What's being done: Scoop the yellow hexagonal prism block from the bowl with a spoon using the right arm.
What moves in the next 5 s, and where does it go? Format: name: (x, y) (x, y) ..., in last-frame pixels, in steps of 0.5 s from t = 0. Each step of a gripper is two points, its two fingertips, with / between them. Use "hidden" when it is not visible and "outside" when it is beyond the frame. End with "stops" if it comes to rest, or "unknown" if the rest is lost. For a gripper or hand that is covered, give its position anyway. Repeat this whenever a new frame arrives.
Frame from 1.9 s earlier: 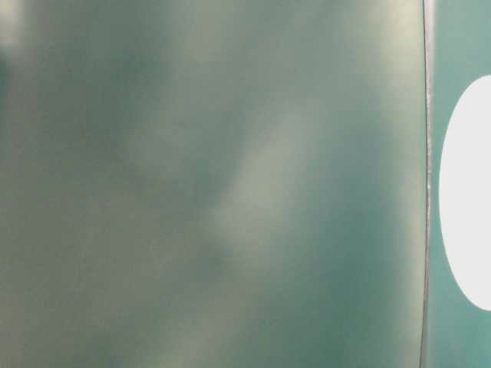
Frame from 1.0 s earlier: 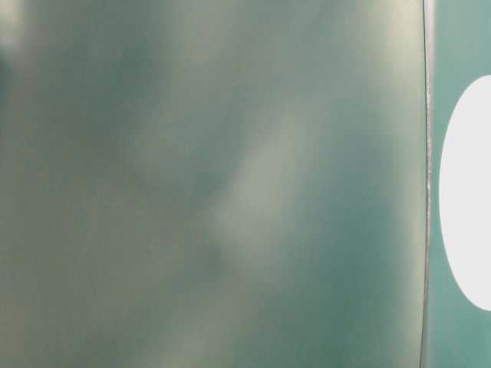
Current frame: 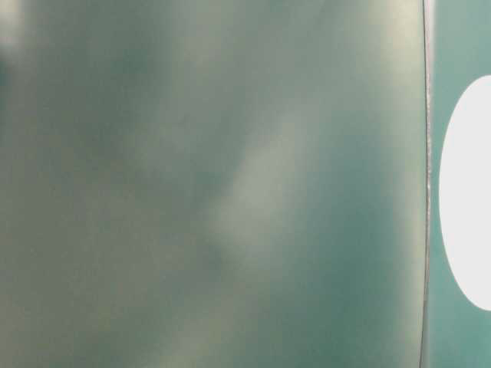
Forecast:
robot's right gripper: outside outside outside outside outside outside outside outside outside outside (361, 11)/(359, 27)

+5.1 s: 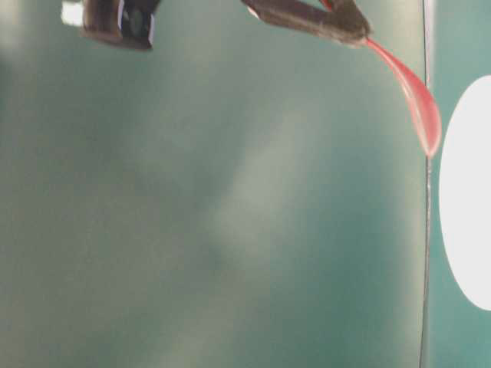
red plastic spoon: (399, 69) (454, 80) (472, 79) (486, 98) (487, 134) (478, 159) (457, 180) (424, 185) (402, 152) (380, 119) (367, 67)
robot's right gripper: (366, 22)/(364, 36) (434, 52)/(423, 63) (474, 60)/(458, 69) (488, 80)/(471, 87) (484, 130)/(466, 131) (469, 155)/(453, 152) (437, 174)/(425, 169) (378, 176)/(373, 171) (344, 169)/(343, 166) (332, 102)/(333, 108) (320, 30)/(323, 45)

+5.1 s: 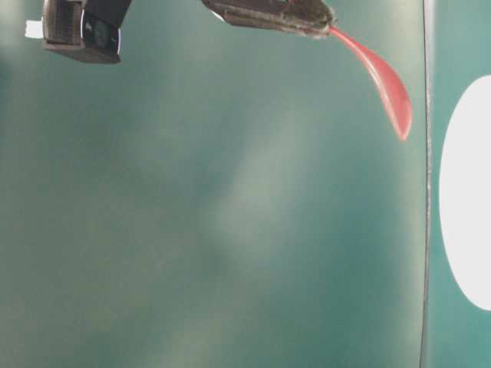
red plastic spoon: (365, 56) (403, 45) (421, 53) (431, 63) (428, 76) (438, 82) (454, 94) (462, 121) (463, 148) (463, 166) (460, 182)
robot's right gripper: (316, 23)/(319, 39) (356, 9)/(356, 24) (390, 21)/(387, 32) (394, 32)/(391, 40) (383, 54)/(382, 60) (398, 64)/(395, 69) (425, 86)/(418, 89) (446, 113)/(436, 113) (446, 146)/(436, 142) (444, 170)/(434, 163) (436, 194)/(427, 184)

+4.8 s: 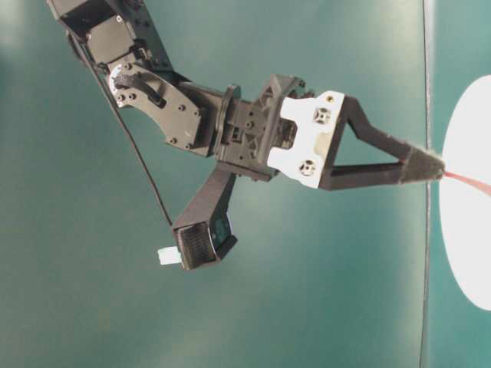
red plastic spoon: (460, 178) (462, 189) (461, 195) (458, 196) (455, 197) (448, 198) (439, 199) (441, 201) (432, 202) (388, 204) (344, 206)
yellow hexagonal block: hidden hidden hidden hidden (484, 265) (477, 266) (467, 269) (471, 269) (462, 269) (410, 269) (357, 270)
robot's right gripper: (438, 185)/(429, 177) (430, 209)/(422, 197) (437, 198)/(428, 187) (437, 189)/(428, 179) (428, 192)/(417, 183) (403, 189)/(394, 181) (402, 191)/(393, 182) (406, 194)/(397, 185) (401, 194)/(392, 185) (386, 188)/(378, 180) (321, 186)/(321, 179)

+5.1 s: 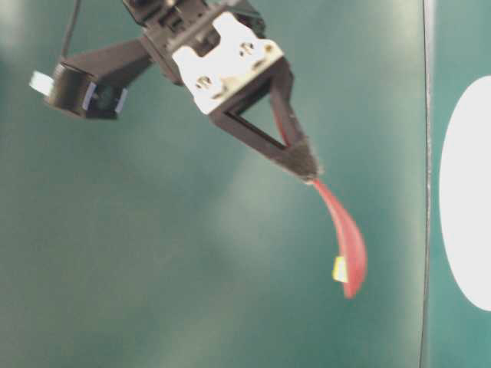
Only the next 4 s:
red plastic spoon: (333, 206) (293, 162) (282, 135) (280, 133) (280, 133) (280, 133) (280, 133) (274, 137) (268, 140)
yellow hexagonal block: (344, 270) (303, 227) (292, 200) (291, 199) (291, 199) (291, 199) (291, 199) (283, 203) (276, 206)
robot's right gripper: (302, 182)/(304, 176) (256, 126)/(262, 128) (249, 98)/(255, 104) (247, 98)/(253, 104) (247, 97)/(253, 104) (247, 97)/(253, 104) (247, 97)/(253, 104) (247, 97)/(253, 104) (234, 104)/(242, 110)

